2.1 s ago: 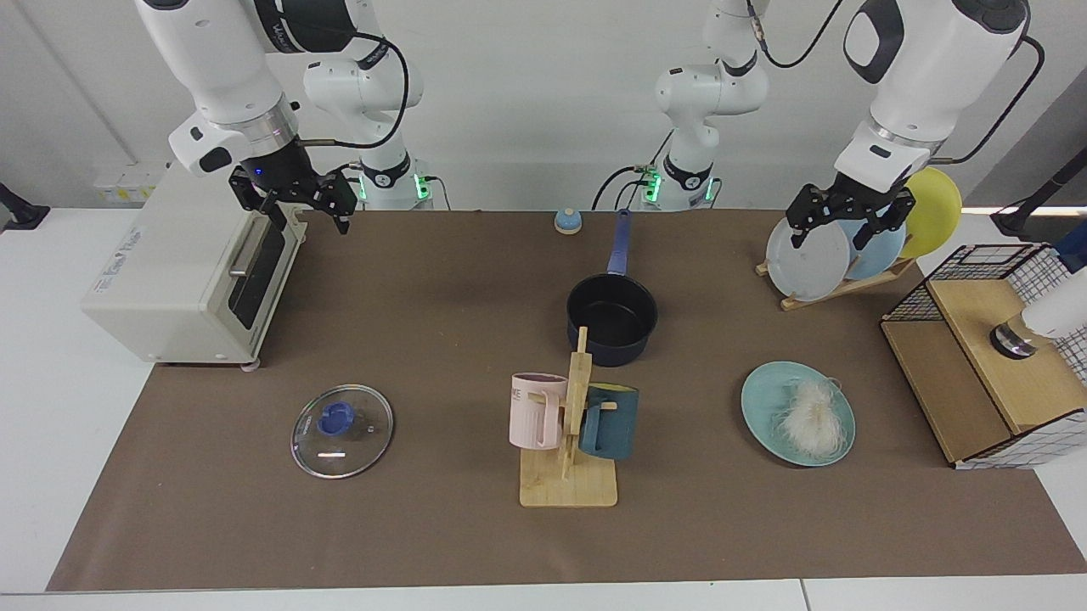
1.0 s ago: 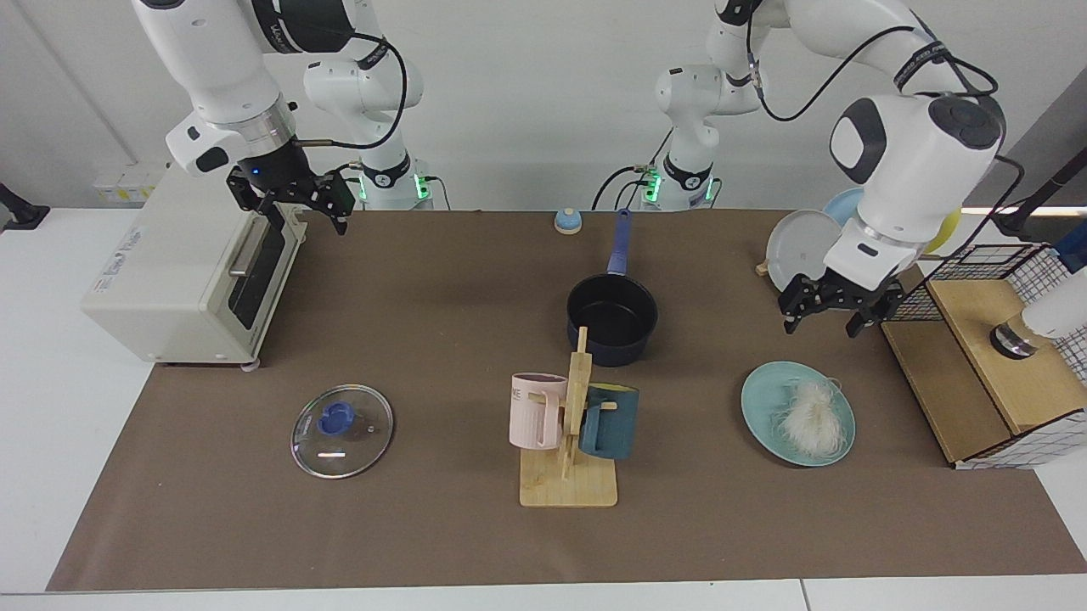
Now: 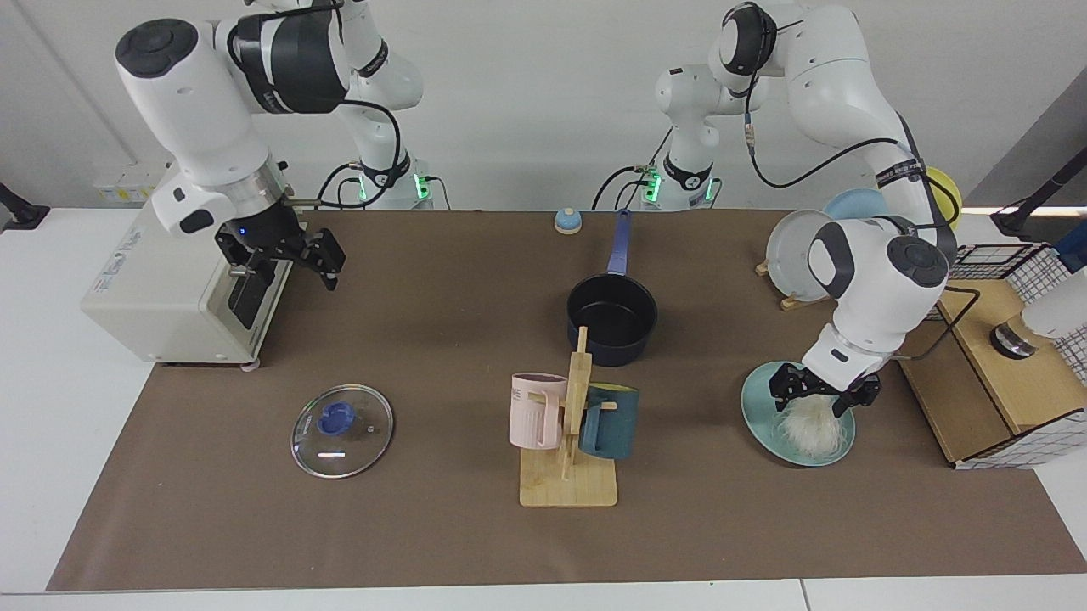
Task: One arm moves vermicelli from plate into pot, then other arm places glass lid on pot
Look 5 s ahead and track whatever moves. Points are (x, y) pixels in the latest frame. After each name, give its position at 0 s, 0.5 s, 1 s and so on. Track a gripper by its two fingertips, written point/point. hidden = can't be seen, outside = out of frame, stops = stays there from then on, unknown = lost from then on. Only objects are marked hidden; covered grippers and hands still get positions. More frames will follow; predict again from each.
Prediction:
white vermicelli bundle: (812, 421) (815, 426) (818, 432) (820, 435) (812, 414) (766, 373) (676, 338) (632, 325) (618, 324) (615, 326) (608, 324)
glass lid with blue knob: (341, 431) (341, 431) (341, 431) (341, 431) (341, 431) (341, 431) (341, 431) (333, 417) (319, 393) (300, 273) (350, 275)
robot's left gripper: (781, 407)/(834, 412) (783, 416)/(833, 420) (781, 423)/(830, 427) (795, 424)/(823, 427) (798, 410)/(825, 414) (767, 349)/(791, 354) (652, 321)/(673, 323) (606, 304)/(626, 305) (607, 316)/(626, 318) (601, 313)/(636, 316) (654, 303)/(705, 304)
robot's right gripper: (274, 281)/(333, 285) (297, 384)/(355, 387) (295, 415)/(349, 417) (304, 415)/(355, 414) (312, 412)/(363, 411) (315, 416)/(360, 415) (318, 416)/(360, 415) (322, 417)/(355, 416) (299, 371)/(336, 370) (277, 249)/(317, 248) (335, 253)/(374, 253)

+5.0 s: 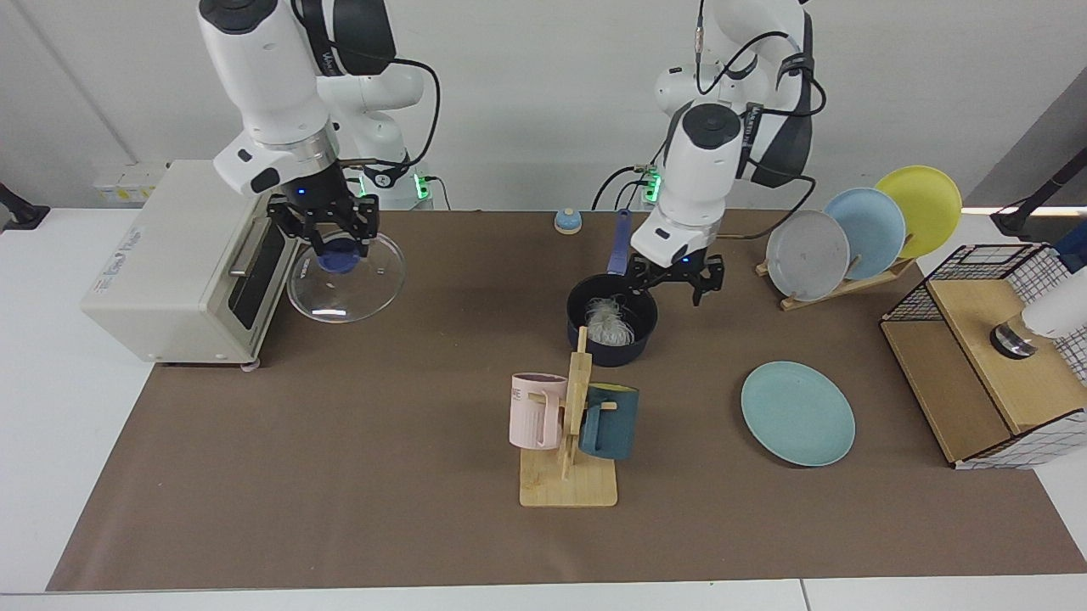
glass lid with blue knob: (345, 275) (466, 265) (545, 285) (595, 299) (613, 306) stops
robot's left gripper: (649, 303)/(700, 303) (786, 313)/(841, 318) (808, 272)/(867, 272) (806, 261)/(865, 260) stops
robot's right gripper: (331, 253)/(369, 253) (449, 242)/(485, 243) (532, 267)/(565, 267) (590, 283)/(621, 283) (603, 288)/(634, 287) (599, 293)/(629, 292) (598, 293)/(629, 292) (598, 291)/(628, 290) (599, 290)/(629, 289) (588, 281)/(635, 280) (487, 242)/(542, 249)

